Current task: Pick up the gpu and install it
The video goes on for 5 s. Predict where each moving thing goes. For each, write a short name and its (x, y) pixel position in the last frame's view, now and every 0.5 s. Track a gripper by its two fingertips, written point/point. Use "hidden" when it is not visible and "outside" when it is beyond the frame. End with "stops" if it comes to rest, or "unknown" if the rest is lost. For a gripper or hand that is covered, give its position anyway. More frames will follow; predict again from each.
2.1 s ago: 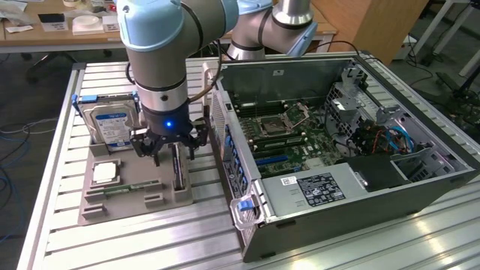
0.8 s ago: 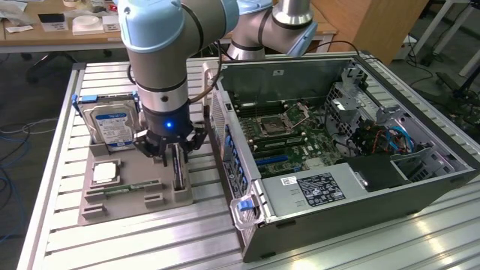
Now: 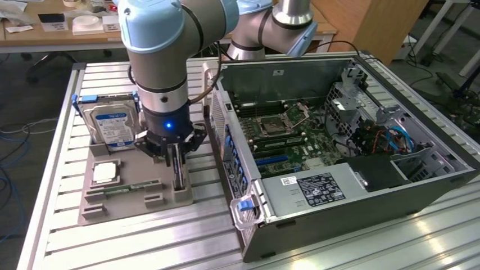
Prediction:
slim black graphics card: (177, 164) (177, 164) (177, 164) (177, 164) (176, 162) (176, 161) (175, 158) (175, 156) (175, 154) (174, 152) (174, 150)
gripper: (184, 161)/(167, 164) (182, 162)/(169, 164) (180, 162)/(171, 164) (180, 162)/(171, 164) (180, 161)/(171, 163) (179, 159)/(171, 160) (179, 156)/(170, 157) (179, 154)/(170, 155) (179, 152)/(170, 154) (178, 151)/(169, 152) (178, 148)/(169, 149)

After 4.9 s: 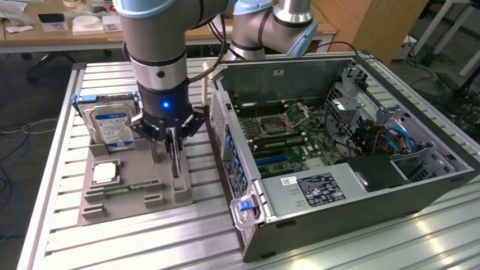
slim black graphics card: (174, 151) (173, 148) (173, 145) (173, 143) (172, 140) (172, 138) (172, 137) (171, 134) (171, 132) (171, 129) (170, 126)
gripper: (178, 149)/(169, 150) (178, 146)/(169, 147) (178, 143)/(168, 144) (177, 140)/(168, 141) (177, 138)/(168, 139) (177, 136)/(167, 137) (177, 134)/(167, 135) (176, 132)/(167, 133) (176, 129)/(166, 131) (176, 127)/(166, 129) (176, 125)/(166, 126)

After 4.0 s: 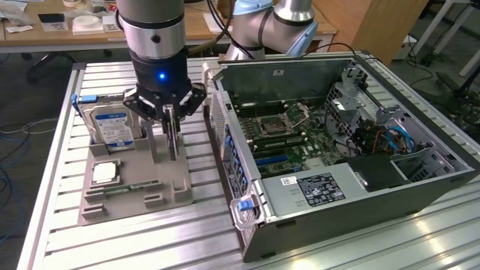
slim black graphics card: (171, 132) (171, 129) (170, 126) (170, 123) (170, 121) (169, 118) (169, 115) (169, 111) (168, 104) (167, 100) (167, 97)
gripper: (176, 129)/(166, 131) (176, 127)/(166, 129) (176, 125)/(166, 126) (175, 123)/(165, 124) (175, 119)/(165, 121) (175, 116)/(164, 117) (174, 113)/(164, 114) (174, 110)/(164, 111) (173, 104)/(163, 105) (173, 100)/(162, 101) (173, 98)/(162, 99)

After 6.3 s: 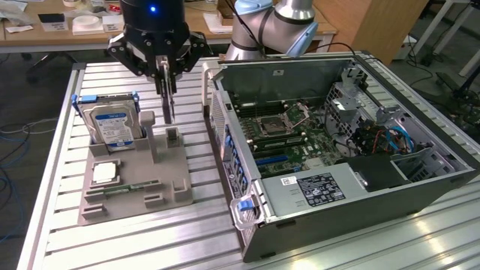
slim black graphics card: (166, 90) (166, 90) (166, 90) (166, 89) (166, 89) (170, 88) (174, 88) (178, 87) (181, 87) (187, 87) (193, 86)
gripper: (172, 91)/(161, 92) (172, 88)/(160, 89) (173, 94)/(161, 95) (173, 93)/(161, 94) (173, 93)/(161, 94) (174, 93)/(162, 94) (177, 92)/(165, 93) (181, 92)/(169, 93) (186, 92)/(174, 93) (190, 91)/(179, 92) (195, 91)/(183, 92)

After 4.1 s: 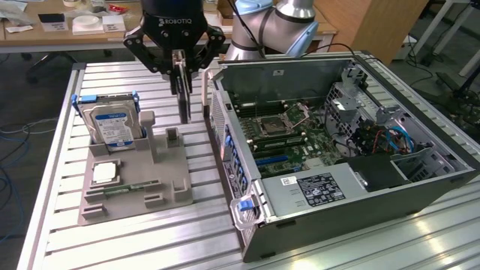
slim black graphics card: (182, 87) (188, 86) (194, 86) (200, 86) (206, 85) (212, 84) (217, 84) (222, 84) (227, 83) (231, 83) (235, 83)
gripper: (187, 91)/(175, 92) (191, 91)/(180, 92) (195, 91)/(184, 92) (202, 90)/(191, 91) (207, 90)/(196, 91) (213, 89)/(202, 90) (218, 89)/(207, 90) (223, 88)/(212, 89) (227, 88)/(217, 89) (231, 87)/(220, 88) (234, 87)/(224, 88)

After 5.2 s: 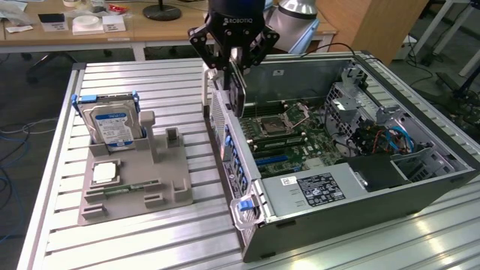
slim black graphics card: (236, 83) (240, 83) (245, 82) (251, 82) (258, 81) (263, 81) (267, 80) (271, 80) (274, 79) (277, 79) (281, 79)
gripper: (235, 87)/(225, 88) (239, 87)/(229, 88) (243, 86)/(233, 87) (249, 86)/(239, 87) (255, 85)/(245, 86) (259, 85)/(249, 86) (263, 85)/(253, 85) (266, 84)/(257, 85) (269, 84)/(259, 85) (272, 84)/(263, 85) (276, 83)/(266, 84)

